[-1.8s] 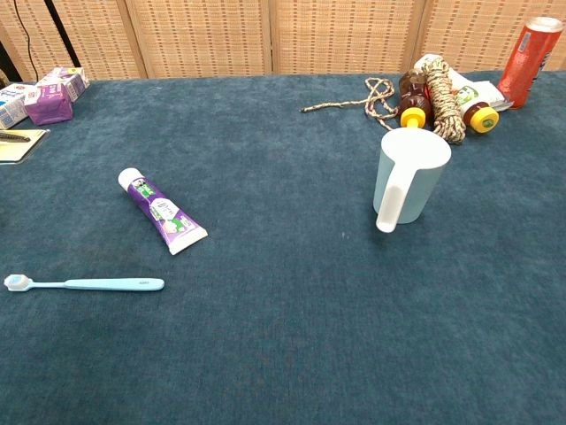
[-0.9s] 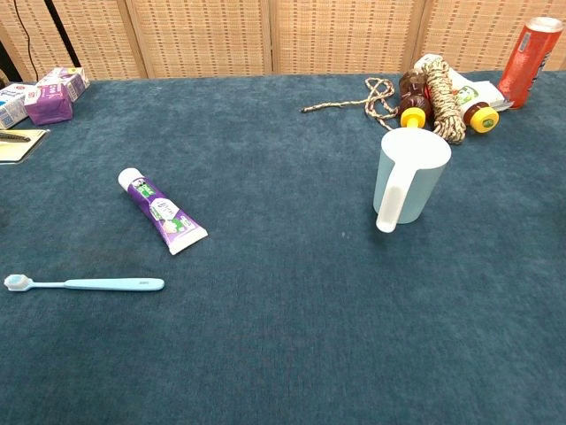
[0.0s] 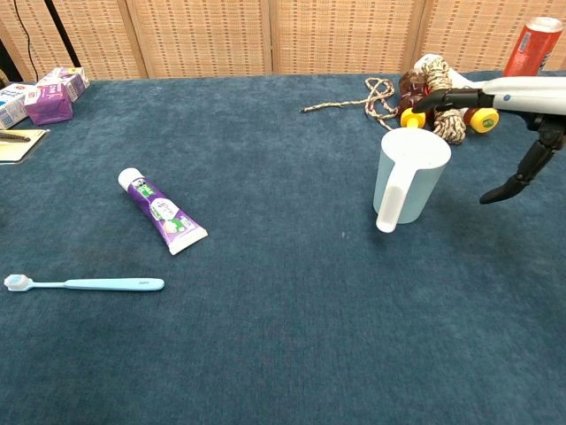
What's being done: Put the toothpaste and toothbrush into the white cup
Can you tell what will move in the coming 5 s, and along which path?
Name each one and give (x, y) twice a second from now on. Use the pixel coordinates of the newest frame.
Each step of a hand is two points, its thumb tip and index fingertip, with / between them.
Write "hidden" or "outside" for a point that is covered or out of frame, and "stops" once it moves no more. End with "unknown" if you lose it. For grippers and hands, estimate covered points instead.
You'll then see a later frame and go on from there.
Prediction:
white cup with handle: (410, 176) (409, 178) (374, 165) (319, 159) (245, 169) (235, 176) (234, 176) (237, 179) stops
left robot hand: outside outside outside outside outside outside outside outside outside (0, 137)/(17, 51) (53, 166)/(90, 83)
right robot hand: (480, 201)/(413, 110) (451, 206)/(386, 129) (400, 183)/(347, 121) (335, 167)/(296, 115) (257, 178)/(230, 123) (247, 186)/(218, 132) (249, 176)/(215, 121) (268, 150)/(228, 92) outside outside outside

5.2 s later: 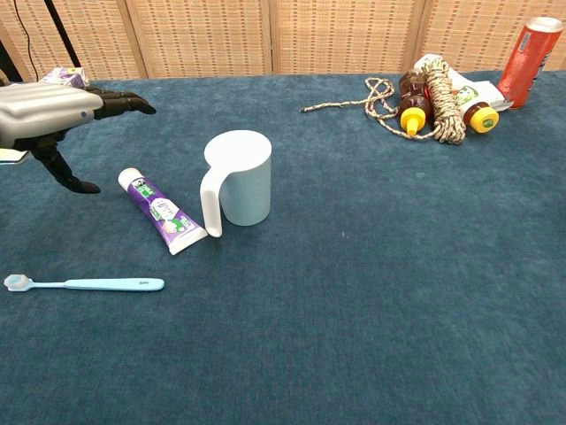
purple toothpaste tube: (163, 212) (163, 212) (163, 213) (144, 198) (91, 127) (114, 49) (187, 40) (234, 73) (256, 97) (262, 111) (249, 140)
left robot hand: (99, 190)/(155, 112) (130, 206)/(173, 158) (145, 212)/(168, 188) (131, 198)/(140, 180) (89, 142)/(85, 115) (124, 69)/(113, 35) (200, 55)/(189, 23) (246, 99)/(236, 63) (267, 125)/(258, 89) (270, 136)/(261, 98) (262, 132)/(267, 96)

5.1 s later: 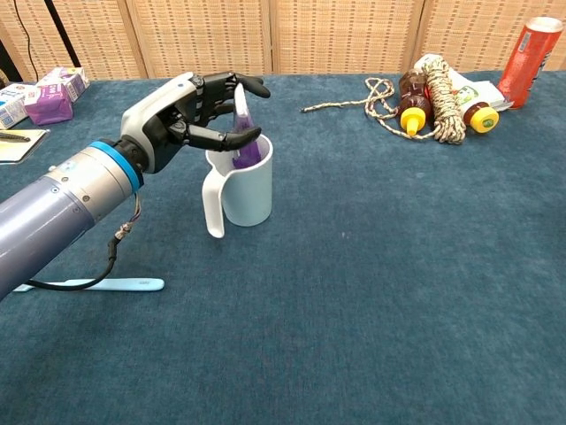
light blue toothbrush: (86, 284) (86, 284) (86, 284) (86, 284) (86, 284) (86, 284) (86, 284) (86, 284) (87, 283) (83, 279) (75, 260)
left robot hand: (260, 131)/(269, 95) (229, 103)/(235, 39) (81, 107)/(110, 42) (35, 208)/(66, 162) (56, 259)/(82, 223) (95, 291)/(116, 258) (108, 298)/(123, 269) (115, 298)/(126, 277) (120, 291)/(131, 275) (119, 290)/(126, 276) (104, 266)/(113, 251)

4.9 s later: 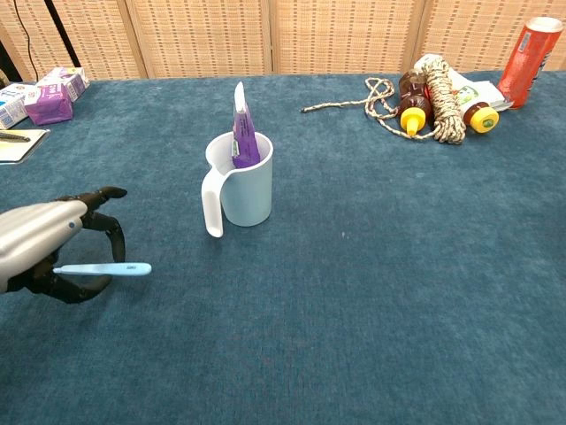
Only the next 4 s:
light blue toothbrush: (77, 269) (69, 226) (60, 183) (78, 53) (169, 52) (208, 77) (229, 117) (256, 159) (263, 154)
left robot hand: (111, 277)/(119, 263) (79, 222)/(88, 204) (60, 180)/(72, 166) (67, 42)/(77, 22) (156, 29)/(165, 11) (197, 57)/(205, 41) (221, 100)/(228, 86) (184, 60)/(180, 0) outside

